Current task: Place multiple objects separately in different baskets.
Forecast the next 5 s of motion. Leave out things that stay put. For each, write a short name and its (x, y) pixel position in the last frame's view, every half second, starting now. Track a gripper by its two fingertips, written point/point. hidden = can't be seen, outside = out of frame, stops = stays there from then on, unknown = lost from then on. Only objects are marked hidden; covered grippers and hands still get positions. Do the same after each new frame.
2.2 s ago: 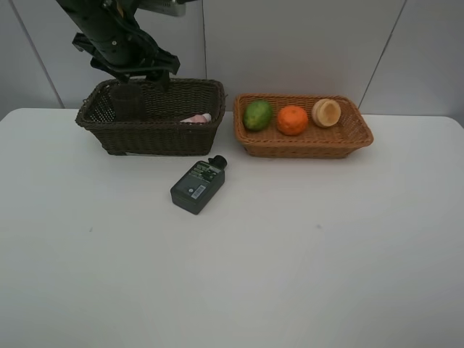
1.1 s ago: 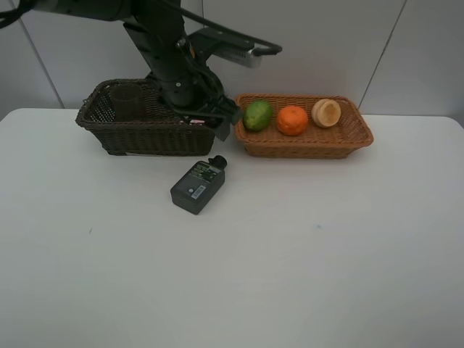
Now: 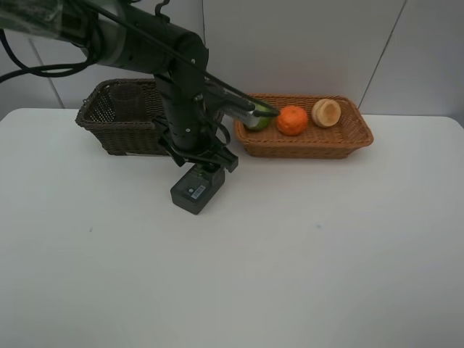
robot gripper: (180, 166)/(216, 179) (179, 175)/(214, 188) (175, 174)/(211, 187) (176, 174)/(212, 188) (178, 175)/(214, 189) (179, 180)/(213, 196) (180, 187)/(212, 202) (181, 191)/(211, 205) stops

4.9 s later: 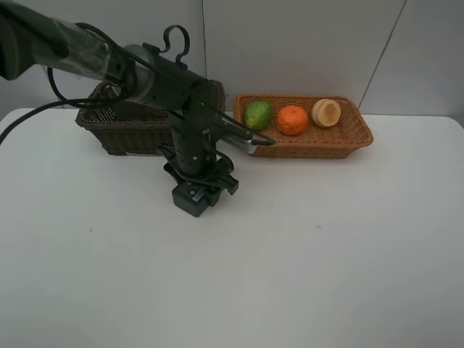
dark green bottle: (202, 188) (202, 180) (214, 183) (236, 167) (217, 128) (166, 73) (165, 66) (174, 82) (173, 90) stops
robot gripper: (184, 193)/(213, 205) (183, 186)/(212, 198) (199, 182)/(220, 202) (221, 165)/(240, 189) (200, 131)/(224, 149) (146, 83)/(178, 89) (147, 73)/(178, 81) (158, 87)/(187, 96) (157, 95)/(186, 103) (155, 93)/(185, 102) (154, 92)/(186, 101)

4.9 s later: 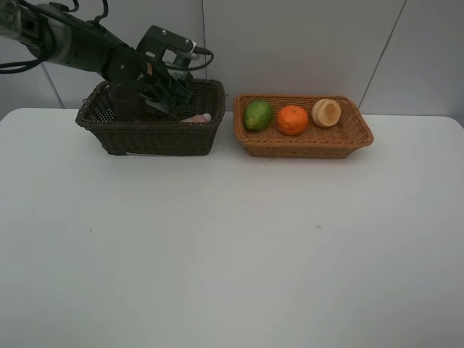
dark green bottle: (171, 88) (173, 106) (176, 114) stops
robot gripper: (154, 93)/(185, 102) (150, 90)/(189, 100) (150, 89)/(188, 99) (144, 83)/(182, 94) (121, 64)/(160, 74) (59, 57)/(111, 72) outside outside outside outside outside

